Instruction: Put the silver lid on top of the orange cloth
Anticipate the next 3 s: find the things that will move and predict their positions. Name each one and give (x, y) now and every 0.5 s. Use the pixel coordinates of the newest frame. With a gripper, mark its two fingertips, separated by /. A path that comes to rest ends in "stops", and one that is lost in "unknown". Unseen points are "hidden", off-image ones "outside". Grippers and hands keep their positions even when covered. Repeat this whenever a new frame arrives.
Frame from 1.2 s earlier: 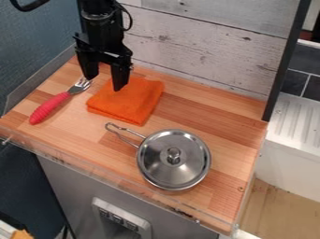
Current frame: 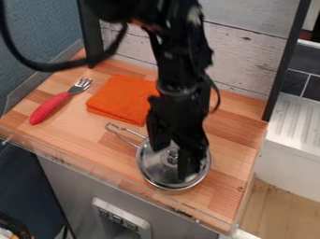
silver lid: (174, 159) (174, 159) (171, 157) (164, 147) (139, 101) (122, 90) (110, 102)
black robot gripper: (158, 151)/(185, 180) (165, 161)/(185, 178) (167, 156)/(180, 167) (162, 139)/(169, 147) (136, 95)/(144, 100) (119, 85)/(128, 90) (107, 98)/(117, 103)

